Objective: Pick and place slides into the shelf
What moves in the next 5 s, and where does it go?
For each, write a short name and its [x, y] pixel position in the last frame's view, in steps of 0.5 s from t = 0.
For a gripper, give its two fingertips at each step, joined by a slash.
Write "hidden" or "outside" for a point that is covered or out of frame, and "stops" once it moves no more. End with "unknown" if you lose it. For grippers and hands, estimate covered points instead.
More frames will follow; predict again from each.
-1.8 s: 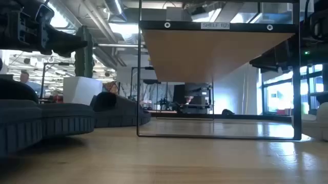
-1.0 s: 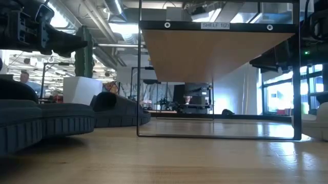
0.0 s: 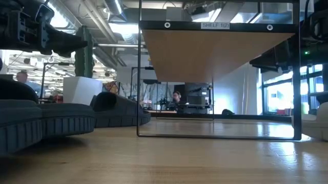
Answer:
robot's right gripper: [247, 65]/[249, 67] [247, 65]/[249, 67] [247, 65]/[249, 67] [247, 65]/[249, 67] [247, 65]/[249, 67] [246, 62]/[248, 66] [255, 26]/[252, 30] [244, 15]/[240, 19] [269, 26]/[263, 33] outside outside

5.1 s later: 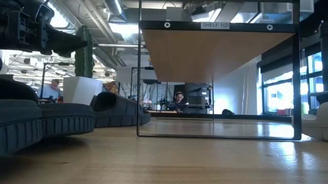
beige slide sandal: hidden hidden hidden hidden hidden hidden hidden [319, 86] [317, 79] [291, 83] [273, 92]
beige slide sandal: [316, 124] [316, 124] [316, 124] [316, 124] [316, 124] [313, 122] [309, 119] [307, 121] stops
robot's right gripper: outside outside outside outside outside outside outside outside outside [299, 83]/[300, 83] [265, 90]/[266, 90]

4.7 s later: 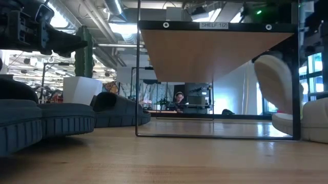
beige slide sandal: [278, 86] [270, 96] [262, 107] [257, 114] stops
robot's right gripper: [281, 87]/[282, 87] [261, 95]/[261, 95] [253, 114]/[253, 114] [252, 114]/[256, 113] [251, 103]/[258, 100] [252, 84]/[251, 83] [242, 83]/[237, 82] [266, 79]/[262, 80] [242, 83]/[236, 83] [247, 84]/[243, 84] [250, 83]/[248, 84]

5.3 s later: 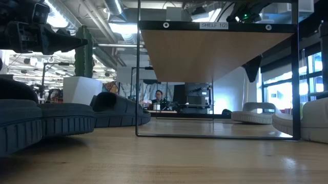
beige slide sandal: [255, 114] [255, 114] [255, 114] [255, 114] [253, 114] [245, 114] [238, 114] stops
robot's right gripper: [250, 83]/[249, 84] [254, 85]/[253, 87] [271, 102]/[271, 100] [263, 107]/[265, 104] [276, 118]/[279, 116] [272, 119]/[275, 117] [264, 119]/[266, 117] [256, 90]/[259, 90] [259, 88]/[257, 89] [261, 95]/[259, 95] [261, 98]/[259, 97]

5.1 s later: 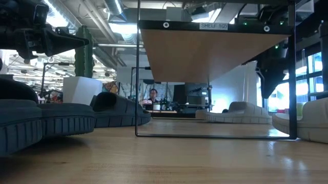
robot's right gripper: [262, 100]/[260, 99] [265, 102]/[262, 101] [267, 110]/[265, 108] [268, 108]/[263, 105] [272, 109]/[265, 107] [279, 122]/[270, 120] [263, 124]/[256, 120] [262, 123]/[261, 122] [270, 120]/[270, 120] [271, 120]/[271, 120] [276, 121]/[274, 120]

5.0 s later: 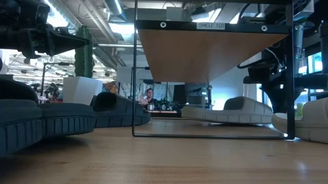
beige slide sandal: [232, 111] [234, 114] [234, 114] [234, 114] [218, 114] [216, 114] [215, 114] [209, 114] [197, 114] stops
black slide sandal: [118, 111] [118, 111] [118, 111] [118, 111] [118, 111] [118, 111] [118, 111] [118, 111] [110, 111] stops
robot's left gripper: [89, 42]/[85, 44] [89, 42]/[85, 44] [89, 42]/[85, 44] [89, 42]/[85, 44] [89, 42]/[85, 44] [89, 42]/[85, 44] [89, 42]/[85, 44] [89, 42]/[85, 44] [89, 42]/[85, 44] [89, 42]/[85, 43] [81, 33]/[72, 34]
robot's right gripper: [276, 121]/[274, 120] [284, 122]/[275, 121] [290, 106]/[279, 104] [288, 114]/[279, 112] [261, 115]/[254, 113] [248, 113]/[242, 111] [263, 117]/[257, 114] [255, 122]/[249, 119] [253, 122]/[247, 120] [257, 101]/[252, 101] [233, 61]/[229, 64]

